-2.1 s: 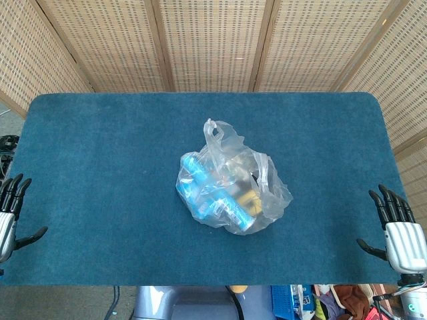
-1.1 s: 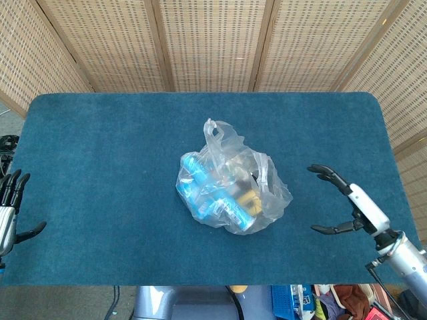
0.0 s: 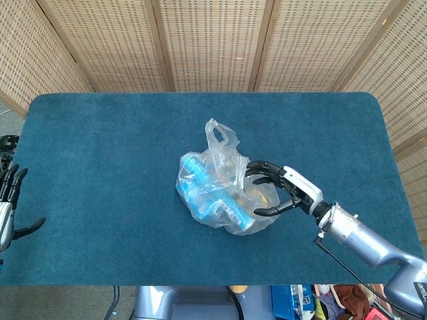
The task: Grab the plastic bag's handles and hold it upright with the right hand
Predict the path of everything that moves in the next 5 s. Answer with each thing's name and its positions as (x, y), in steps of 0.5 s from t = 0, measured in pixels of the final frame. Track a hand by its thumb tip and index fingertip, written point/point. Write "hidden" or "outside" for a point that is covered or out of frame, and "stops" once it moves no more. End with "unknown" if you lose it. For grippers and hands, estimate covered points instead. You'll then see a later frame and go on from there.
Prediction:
left robot hand: (45, 218)/(27, 169) (45, 217)/(28, 169) (45, 217)/(27, 168) (45, 217)/(28, 168) (47, 217)/(30, 168) (48, 217)/(33, 168) (59, 198)/(47, 150) (102, 167)/(101, 122) (156, 153)/(167, 112) (190, 147)/(204, 115) (209, 139)/(216, 121)
right robot hand: (254, 211)/(246, 167) (253, 212)/(246, 173) (238, 210)/(223, 174) (228, 203)/(214, 176) (230, 194)/(218, 170) (237, 182)/(221, 160) (238, 183)/(224, 159) (244, 184)/(230, 161) (248, 180)/(234, 157) (252, 175)/(237, 152) (256, 174)/(240, 151)

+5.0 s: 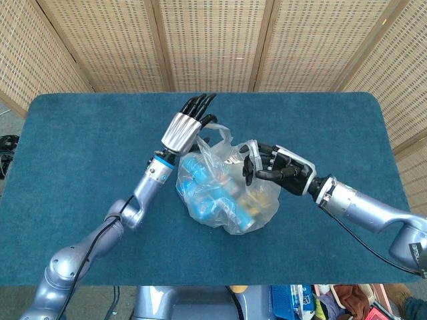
left robot hand: (209, 139)/(216, 121) (196, 145)/(202, 135) (169, 159)/(173, 153) (152, 185)/(155, 181) (149, 186)/(153, 182) (169, 184)/(169, 180) (191, 156)/(189, 124) (199, 149)/(194, 110) (207, 138)/(204, 95) (215, 131)/(215, 86) (222, 131)/(224, 82)
right robot hand: (256, 174)/(240, 151) (260, 171)/(245, 148) (262, 174)/(248, 150) (262, 176)/(248, 153) (265, 176)/(251, 152) (270, 175)/(255, 151) (270, 175)/(256, 151) (255, 173)/(248, 149) (235, 171)/(233, 145) (222, 167)/(223, 141) (211, 162)/(215, 135)

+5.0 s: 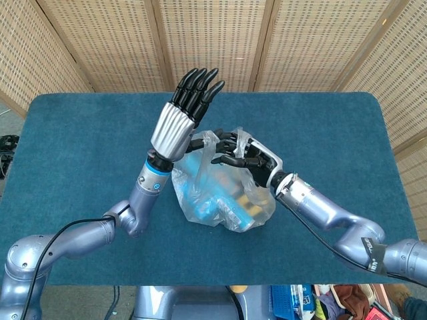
left robot hand: (222, 131)/(224, 82) (228, 129)/(230, 81) (231, 130)/(233, 81) (230, 129)/(233, 79) (229, 128)/(232, 79) (226, 126)/(228, 76) (222, 125)/(224, 75) (223, 125)/(225, 76) (225, 123)/(227, 73) (225, 123)/(227, 74) (223, 125)/(226, 77)
right robot hand: (211, 162)/(215, 135) (207, 163)/(209, 136) (207, 160)/(202, 134) (204, 163)/(200, 137) (201, 164)/(198, 138) (204, 165)/(198, 139) (211, 166)/(202, 139) (212, 164)/(209, 132) (205, 172)/(192, 139) (201, 175)/(189, 146) (205, 176)/(190, 148)

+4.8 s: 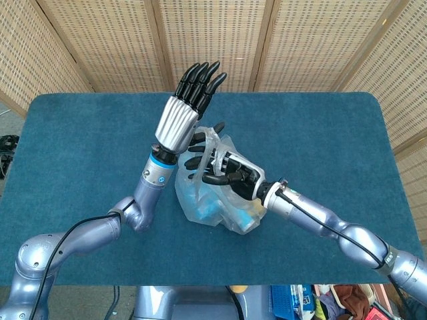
left robot hand: (223, 123)/(226, 74) (218, 129)/(222, 79) (201, 137)/(210, 77) (192, 137)/(195, 80) (171, 139)/(171, 83) (120, 145)/(110, 91) (89, 156)/(73, 104) (67, 173)/(42, 124) (54, 185)/(25, 138) (51, 189)/(25, 141) (49, 193)/(24, 145)
right robot hand: (202, 179)/(188, 149) (208, 175)/(194, 148) (211, 178)/(198, 151) (213, 174)/(202, 148) (213, 168)/(202, 143) (211, 160)/(203, 136) (213, 153)/(206, 129) (215, 153)/(217, 130) (216, 156)/(227, 134) (213, 151)/(224, 134) (208, 147)/(219, 125)

